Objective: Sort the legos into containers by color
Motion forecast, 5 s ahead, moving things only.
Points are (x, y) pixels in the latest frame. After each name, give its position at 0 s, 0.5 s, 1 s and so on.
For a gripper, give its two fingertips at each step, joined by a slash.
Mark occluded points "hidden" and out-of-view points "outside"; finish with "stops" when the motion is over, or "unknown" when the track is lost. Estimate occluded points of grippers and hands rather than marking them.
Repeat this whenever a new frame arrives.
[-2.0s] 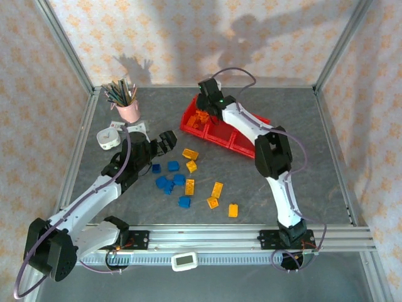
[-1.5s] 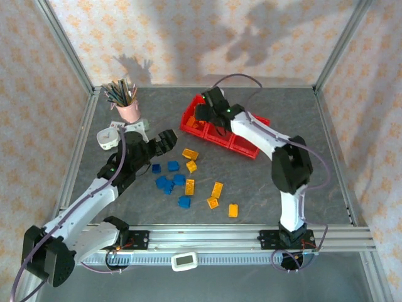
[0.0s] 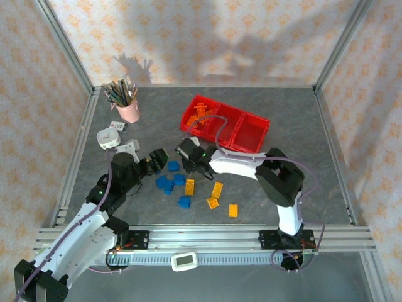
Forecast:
long yellow lego brick: hidden (190, 154) (190, 154) (190, 154) (190, 154) (191, 153) hidden hidden (222, 129) hidden (224, 129)
robot's left gripper: (146, 159)/(163, 151) (155, 156)/(171, 149) (167, 152)/(184, 147) (163, 148)/(180, 142) (151, 155)/(169, 148) (148, 158)/(166, 150) (148, 158)/(166, 150) (151, 158)/(169, 150) (163, 153)/(181, 147) (165, 150)/(183, 144) (156, 150)/(174, 144)
robot's right gripper: (189, 165)/(195, 163) (213, 129)/(219, 130) (217, 118)/(226, 118) (202, 133)/(215, 131) (188, 162)/(203, 156) (187, 156)/(201, 151) (189, 151)/(196, 149) (193, 143)/(199, 141) (217, 124)/(224, 124) (215, 122)/(226, 123) (199, 141)/(213, 140)

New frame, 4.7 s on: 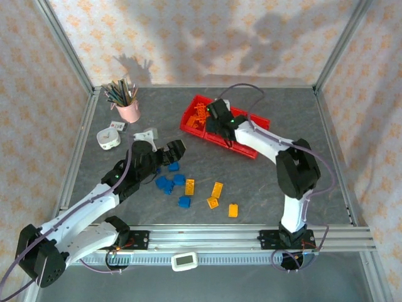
long yellow lego brick: (190, 187) (190, 187) (190, 187) (190, 187) (190, 189) (191, 192) (192, 192) (193, 192) (198, 180) (208, 155) (218, 132)
robot's left gripper: (163, 148)/(181, 142) (150, 154)/(169, 147) (144, 160)/(163, 151) (144, 161)/(162, 153) (144, 161)/(162, 153) (144, 161)/(162, 153) (144, 161)/(162, 153) (144, 161)/(162, 153) (149, 162)/(167, 154) (162, 157)/(180, 150) (166, 154)/(183, 147)
robot's right gripper: (210, 126)/(222, 126) (192, 155)/(206, 153) (182, 174)/(198, 171) (183, 184)/(197, 181) (191, 186)/(204, 184) (189, 188)/(206, 186) (190, 191)/(203, 189) (189, 191)/(198, 190) (195, 175)/(202, 174) (216, 128)/(223, 129) (213, 122)/(225, 123)

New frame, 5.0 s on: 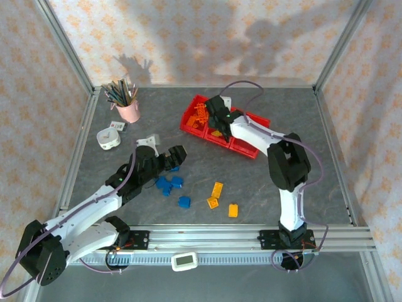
long yellow lego brick: (217, 190) (217, 190) (217, 190) hidden hidden hidden hidden hidden hidden (222, 126) (222, 126)
robot's left gripper: (166, 154)/(183, 147) (160, 154)/(176, 147) (155, 164)/(172, 157) (155, 166)/(171, 159) (154, 165)/(170, 159) (154, 166)/(171, 159) (159, 160)/(175, 154) (166, 154)/(183, 148) (165, 152)/(181, 146) (159, 162)/(175, 156) (154, 169)/(169, 161)
robot's right gripper: (213, 122)/(225, 123) (208, 148)/(223, 148) (205, 184)/(224, 184) (209, 190)/(224, 191) (212, 190)/(220, 190) (210, 185)/(217, 185) (217, 140)/(224, 141) (219, 119)/(227, 120) (213, 125)/(227, 126) (205, 167)/(221, 163) (201, 199)/(218, 191)

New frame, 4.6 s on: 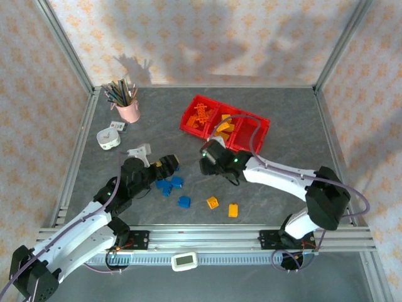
small yellow lego brick: (213, 203) hidden hidden hidden hidden hidden hidden hidden (235, 121) stops
robot's left gripper: (159, 162)/(175, 156) (154, 168)/(170, 161) (153, 170)/(169, 163) (153, 170)/(169, 163) (160, 160)/(177, 153) (169, 153)/(185, 146) (168, 150)/(184, 144) (162, 161)/(179, 155) (162, 168)/(178, 163) (166, 169)/(182, 165) (168, 170)/(184, 167)
robot's right gripper: (205, 167)/(221, 162) (201, 199)/(217, 191) (209, 205)/(220, 200) (207, 199)/(214, 196) (215, 146)/(223, 146) (220, 120)/(230, 121) (218, 129)/(232, 129) (218, 166)/(235, 165) (221, 196)/(240, 197) (226, 208)/(239, 210) (229, 208)/(235, 208)

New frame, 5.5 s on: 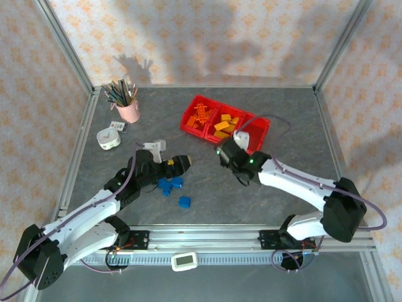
blue lego brick: hidden (173, 166) (173, 166) (173, 166) (173, 166) (173, 166) (172, 166) hidden hidden hidden (247, 135)
robot's left gripper: (173, 161)/(189, 158) (179, 154)/(195, 150) (178, 151)/(195, 147) (167, 149)/(184, 144) (152, 159)/(169, 152) (140, 163)/(156, 154) (136, 164)/(152, 154) (138, 165)/(155, 155) (156, 160)/(173, 153) (182, 157)/(199, 154) (183, 153)/(201, 151)
robot's right gripper: (226, 156)/(233, 157) (226, 124)/(232, 125) (219, 118)/(231, 119) (204, 143)/(220, 141) (185, 164)/(202, 159) (166, 162)/(184, 157) (166, 166)/(178, 163) (171, 165)/(180, 163) (201, 145)/(210, 145) (246, 130)/(255, 133) (244, 128)/(256, 131)

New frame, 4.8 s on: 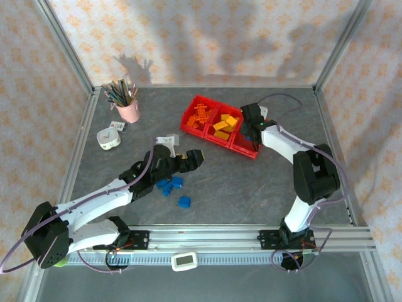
blue lego brick: (177, 182) (177, 182) (177, 182) hidden hidden hidden hidden hidden (246, 130) hidden hidden
robot's left gripper: (184, 154)/(201, 151) (178, 151)/(195, 147) (157, 158)/(175, 152) (141, 168)/(158, 159) (139, 172)/(156, 161) (138, 171)/(155, 161) (138, 171)/(155, 160) (163, 158)/(182, 152) (181, 146)/(200, 143) (174, 144)/(193, 140) (155, 153)/(173, 146)
robot's right gripper: (245, 130)/(256, 132) (229, 126)/(243, 128) (193, 161)/(210, 158) (175, 187)/(192, 181) (174, 187)/(189, 179) (178, 180)/(187, 175) (181, 177)/(186, 174) (218, 141)/(225, 141) (246, 127)/(253, 129) (236, 123)/(248, 125) (200, 149)/(214, 146)

